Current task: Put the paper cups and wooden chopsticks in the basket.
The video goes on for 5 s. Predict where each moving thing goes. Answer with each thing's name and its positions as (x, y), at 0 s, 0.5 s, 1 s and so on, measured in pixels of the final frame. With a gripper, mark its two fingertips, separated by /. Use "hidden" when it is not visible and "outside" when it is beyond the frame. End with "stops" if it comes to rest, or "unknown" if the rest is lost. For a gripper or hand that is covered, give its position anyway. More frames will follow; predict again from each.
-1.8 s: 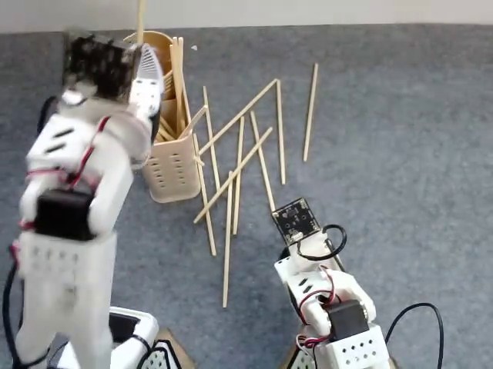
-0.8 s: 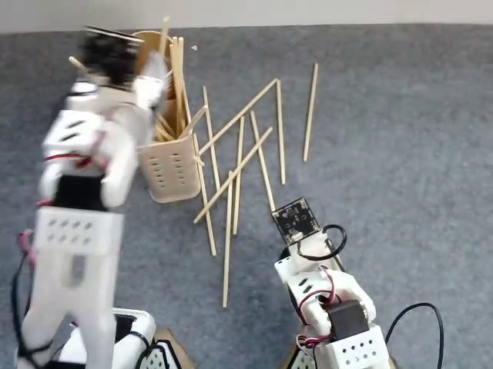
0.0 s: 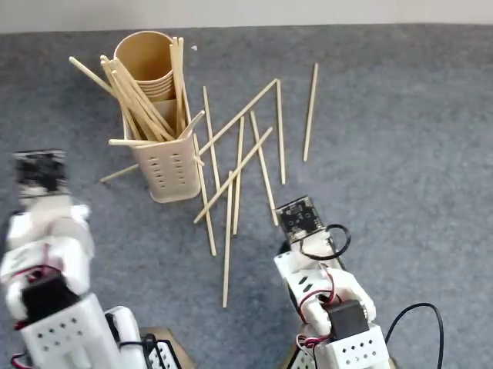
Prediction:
wooden chopstick: (233, 175) (233, 175) (233, 175) (233, 175) (233, 175) (233, 175) (234, 175) (239, 151) (249, 93) (216, 62) (151, 70)
wooden chopstick: (239, 175) (239, 175) (239, 175) (239, 175) (239, 175) (239, 175) (239, 175) (238, 171) (231, 165) stops
wooden chopstick: (228, 239) (228, 239) (228, 239) (228, 239) (228, 239) (229, 240) (236, 238) (248, 235) (261, 236) (266, 236) (266, 236)
left gripper: (52, 187)/(72, 184) (93, 185)/(116, 185) (92, 206)/(111, 207) (66, 218)/(80, 216) (62, 224)/(74, 221) stops
right gripper: (284, 241)/(295, 238) (305, 232)/(316, 230) (307, 240)/(318, 237) (302, 221)/(317, 216) (256, 189)/(279, 179) (212, 194)/(232, 183) (226, 190)/(236, 184) (233, 165)/(242, 161) (243, 109)/(254, 106) (210, 73)/(222, 69) (151, 89)/(162, 85)

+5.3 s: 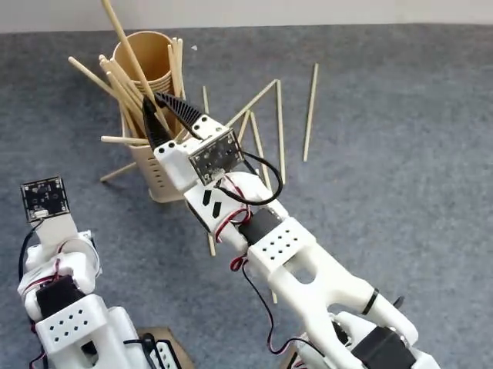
wooden chopstick: (140, 71) (145, 69) (159, 72) (176, 100) stops
wooden chopstick: (266, 236) (266, 236) (266, 236) (266, 236) (266, 236) (266, 236) (266, 236) (271, 231) (253, 65) (168, 54) (128, 55)
wooden chopstick: (265, 168) (265, 168) (265, 168) (265, 168) hidden hidden (265, 168) (250, 170) (253, 88) (167, 67) (129, 66)
right gripper: (146, 96)/(156, 93) (146, 96)/(157, 92) (150, 77)/(166, 68) (154, 78)/(199, 55) (183, 67)/(237, 41) (218, 140)/(257, 122) (253, 214)/(277, 203) (258, 204)/(268, 199) (252, 100)/(263, 96) (161, 66)/(174, 62) (127, 61)/(149, 48)

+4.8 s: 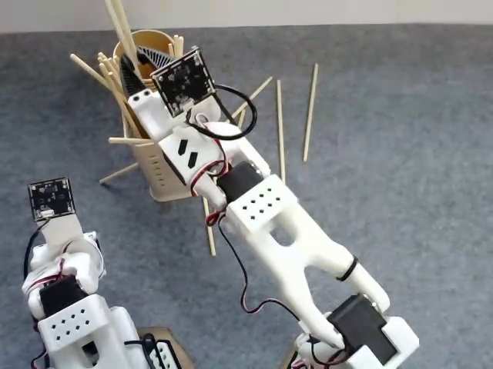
wooden chopstick: (133, 51) (121, 62) (111, 60) (105, 59) (105, 59) (105, 59) (105, 59) (104, 58) stops
wooden chopstick: (131, 59) (127, 75) (137, 94) (143, 105) (143, 105) (143, 105) (143, 105) (143, 105) (143, 105) (143, 105) (138, 99)
left gripper: (69, 224)/(82, 221) (69, 224)/(82, 221) (69, 224)/(82, 221) (69, 224)/(82, 221) (70, 224)/(82, 221) (68, 219)/(81, 216) (61, 209)/(75, 206) (70, 185)/(86, 182) (90, 152)/(109, 151) (109, 119)/(132, 119) (114, 103)/(133, 101)
right gripper: (124, 54)/(137, 48) (132, 71)/(168, 48) (252, 91)/(287, 81) (306, 116)/(341, 114) (290, 136)/(322, 134) (310, 143)/(335, 143) (322, 159)/(341, 159) (324, 180)/(340, 180) (321, 203)/(335, 203) (317, 227)/(329, 225) (316, 236)/(326, 234)

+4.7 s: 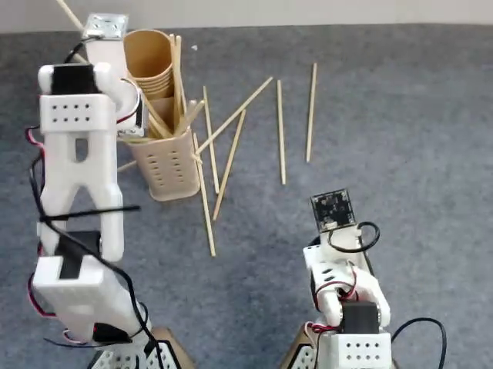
beige perforated basket: (159, 131) (149, 123) (134, 118) (114, 118) stops
stack of brown paper cups: (145, 68) (141, 62) (126, 59) (95, 59) (103, 60) (103, 60) (103, 60) (103, 60) (103, 60) (103, 60) hidden
wooden chopstick: (143, 106) (133, 97) (115, 92) (86, 92) (91, 89) stops
wooden chopstick: (177, 96) (165, 91) (147, 87) (118, 82) (127, 88) (127, 88) (127, 88) (127, 88) (127, 88) (127, 88) hidden
wooden chopstick: (102, 55) (106, 54) (98, 60) (74, 74) (73, 86) stops
wooden chopstick: (143, 105) (134, 96) (117, 90) (86, 89) (89, 86) stops
wooden chopstick: (204, 194) (204, 194) (204, 194) (204, 194) (204, 194) (204, 194) (204, 194) (204, 194) (205, 195) (186, 189) hidden
left gripper: (117, 106)/(142, 106) (111, 100)/(127, 98) (95, 97)/(105, 94) (62, 97)/(73, 94) (8, 62)/(37, 54) (46, 146)/(86, 143) (179, 163)/(202, 171) (192, 154)/(217, 159) (201, 153)/(214, 156) (193, 123)/(202, 125) (183, 41)/(193, 42)

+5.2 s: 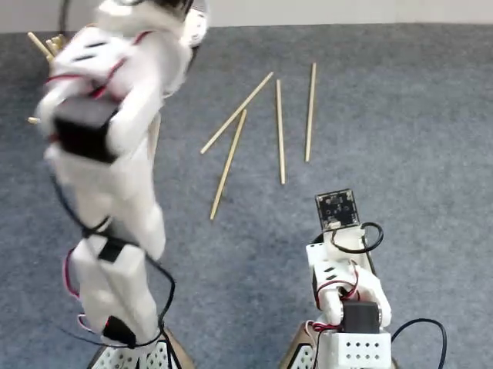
beige perforated basket: (114, 118) (114, 118) (114, 118) (114, 118) (114, 118) (114, 118) (121, 119) (143, 121) (116, 115) stops
stack of brown paper cups: hidden hidden (103, 60) (103, 60) (103, 60) (103, 60) (117, 61) (160, 66) (115, 58) (122, 58) (122, 58)
wooden chopstick: (91, 89) (91, 89) (91, 89) (91, 89) (91, 89) (91, 89) hidden (130, 90) (89, 81) hidden hidden
wooden chopstick: (73, 86) (73, 86) (73, 86) (73, 86) (73, 86) (73, 86) hidden (117, 80) (76, 75) (82, 75) (82, 75)
wooden chopstick: (89, 86) (89, 86) (89, 86) (89, 86) (89, 86) (89, 86) hidden (129, 88) (86, 80) hidden hidden
wooden chopstick: hidden hidden (40, 62) hidden hidden (83, 55) (100, 59) (157, 77) (172, 158) (182, 163) hidden
wooden chopstick: hidden hidden (59, 128) (72, 102) (86, 77) (89, 81) hidden (138, 92) (100, 89) hidden hidden
left gripper: (179, 8)/(190, 9) (87, 42)/(99, 42) (38, 54)/(50, 52) (51, 31)/(63, 27) (65, 8)/(75, 3) (55, 26)/(89, 21) (75, 51)/(114, 50) (154, 102)/(187, 110) (97, 73)/(131, 76) (100, 48)/(139, 48) (149, 95)/(182, 100)

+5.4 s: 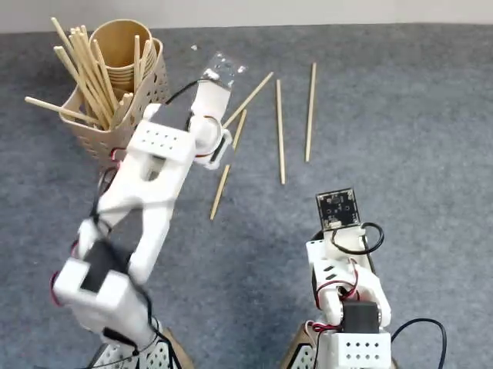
wooden chopstick: (236, 113) (236, 113) (236, 113) (217, 123) (215, 127) (234, 101) (230, 134) (232, 151) (246, 158) stops
left gripper: (189, 132)/(217, 141) (187, 132)/(214, 140) (197, 127)/(223, 134) (208, 129)/(216, 132) (202, 138)/(211, 142) (204, 140)/(213, 144) (208, 157)/(218, 161) (208, 154)/(225, 161) (211, 163)/(229, 169) (211, 152)/(232, 158) (217, 162)/(239, 171)

